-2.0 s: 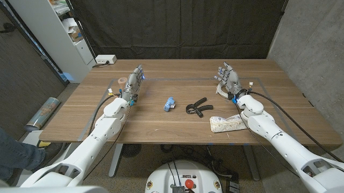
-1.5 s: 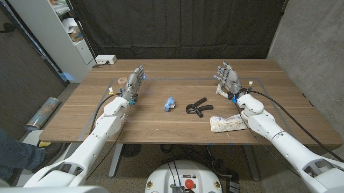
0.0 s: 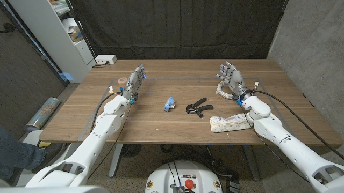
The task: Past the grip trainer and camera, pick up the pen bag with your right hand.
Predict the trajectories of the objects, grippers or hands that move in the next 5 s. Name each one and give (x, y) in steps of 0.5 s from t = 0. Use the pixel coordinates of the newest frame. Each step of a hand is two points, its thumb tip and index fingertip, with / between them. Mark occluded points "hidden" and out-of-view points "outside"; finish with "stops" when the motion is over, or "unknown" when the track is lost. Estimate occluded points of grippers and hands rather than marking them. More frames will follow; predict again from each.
left robot hand: (144, 72)/(142, 64) (146, 72)/(144, 64) (148, 71)/(146, 63) (149, 71)/(147, 63) (149, 71)/(147, 63) (150, 72)/(148, 64) (151, 72)/(150, 63) (152, 72)/(151, 64) stops
right robot hand: (231, 65)/(227, 62) (234, 64)/(230, 61) (237, 65)/(232, 62) (239, 66)/(234, 64) (241, 67)/(236, 64) (243, 68)/(238, 65) (246, 69)/(241, 65) (249, 70)/(244, 66) (251, 71)/(246, 68) (252, 72)/(248, 69) (253, 73)/(248, 70)

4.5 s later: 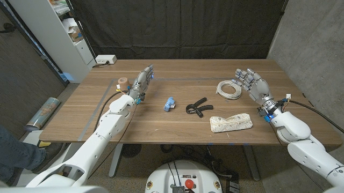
left robot hand: (153, 73)/(152, 64) (153, 73)/(153, 64) (154, 72)/(155, 64) (154, 72)/(155, 63) (155, 71)/(155, 63) (156, 71)/(156, 62) (157, 71)/(159, 62) stops
right robot hand: (252, 72)/(248, 69) (253, 73)/(248, 70) (252, 74)/(250, 71) (249, 75)/(246, 72) (246, 77)/(242, 73) (244, 79)/(240, 74) (242, 84)/(239, 77) (241, 87)/(238, 78) (240, 90)/(238, 79) (238, 93)/(237, 79) (235, 96)/(235, 80)

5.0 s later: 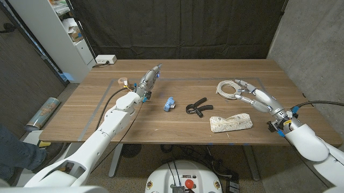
right robot hand: (235, 96)/(235, 80) (234, 100)/(235, 82) (234, 103)/(234, 84) (234, 107)/(233, 87) (233, 111)/(232, 90) (233, 114)/(231, 93) (236, 118)/(230, 96) (235, 121)/(228, 98) (235, 123)/(227, 100) (235, 125)/(228, 103) (235, 127)/(228, 106)

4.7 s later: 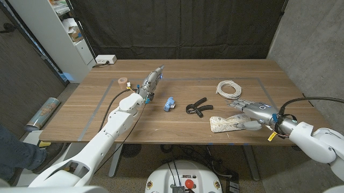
right robot hand: (235, 126)/(228, 105) (235, 127)/(228, 106) (235, 128)/(228, 108) (234, 129)/(228, 110) (233, 130)/(227, 111) (233, 131)/(228, 113) (233, 133)/(228, 115) (235, 132)/(231, 117) (234, 130)/(231, 118) (233, 127)/(232, 117) (232, 124)/(234, 117)

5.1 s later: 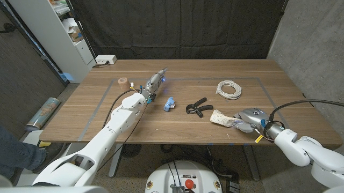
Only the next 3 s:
cream patterned pen bag: (230, 120) (230, 117) (230, 114) (230, 111) (229, 108) (229, 105) (228, 102)
right robot hand: (232, 123)/(234, 117) (232, 120)/(234, 114) (233, 117)/(235, 112) (233, 114)/(235, 108) (233, 111)/(235, 105) (232, 108)/(235, 101) (232, 106)/(235, 99)

